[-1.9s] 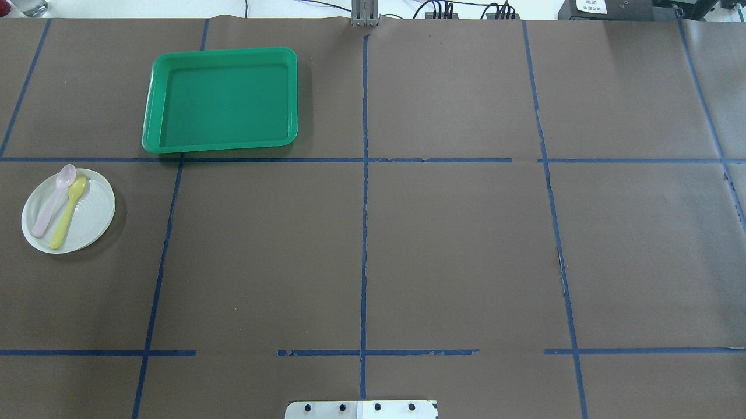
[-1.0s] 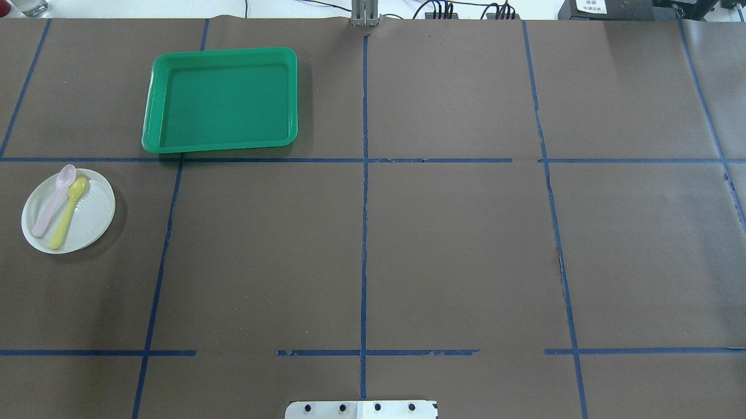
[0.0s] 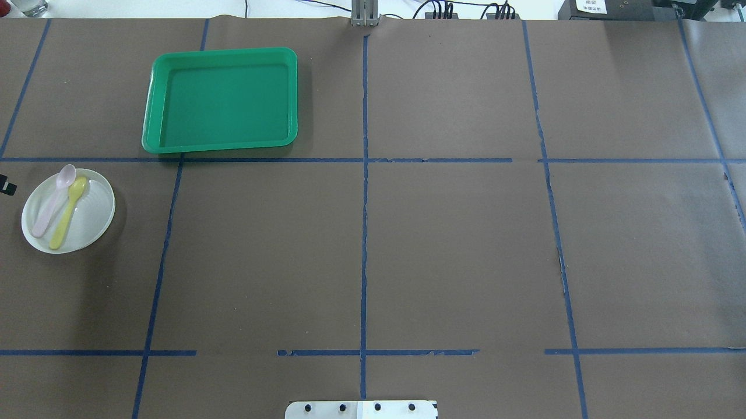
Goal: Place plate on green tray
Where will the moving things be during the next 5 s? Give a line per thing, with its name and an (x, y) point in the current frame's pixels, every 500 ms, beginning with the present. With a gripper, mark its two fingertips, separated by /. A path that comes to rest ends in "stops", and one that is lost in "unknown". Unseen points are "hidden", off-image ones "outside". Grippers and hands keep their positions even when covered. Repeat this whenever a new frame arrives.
white plate: (68, 211) (68, 211) (68, 211) (68, 211) (68, 211) (69, 214) (68, 221) (63, 201) (112, 146) (170, 115) (212, 90)
pink spoon: (55, 199) (55, 199) (55, 199) (55, 199) (55, 199) (57, 203) (55, 209) (49, 192) (97, 141) (156, 113) (199, 91)
yellow spoon: (69, 211) (69, 211) (69, 211) (69, 211) (69, 211) (71, 214) (69, 222) (64, 203) (111, 150) (171, 117) (215, 90)
black gripper: (15, 191)/(1, 199) (32, 193)/(16, 203) (39, 198)/(23, 209) (42, 202)/(27, 212) (44, 205)/(29, 214) (39, 209)/(34, 214) (32, 213)/(30, 216) (25, 198)/(23, 201) (71, 149)/(69, 152) (130, 120)/(128, 124) (178, 105)/(174, 109)

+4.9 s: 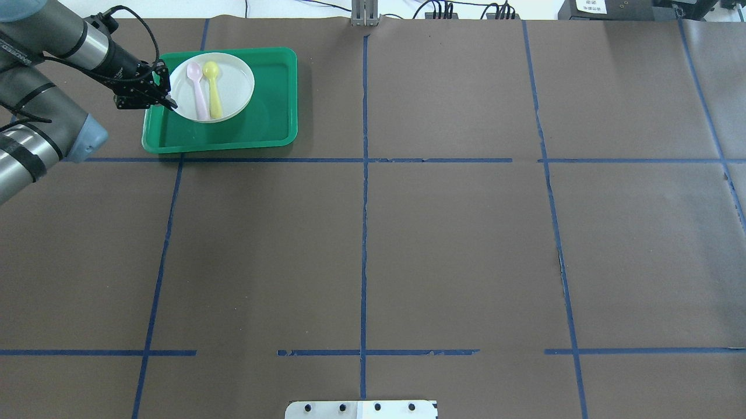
white plate: (211, 88) (218, 96) (223, 102) stops
pink spoon: (197, 90) (206, 99) (213, 106) stops
yellow spoon: (213, 88) (221, 99) (227, 106) stops
black gripper: (176, 104)/(174, 107) (185, 110)/(175, 119) (186, 111)/(169, 126) (169, 100)/(142, 116) (151, 89)/(116, 107) (119, 82)/(79, 99) (64, 80)/(25, 92) outside outside outside outside

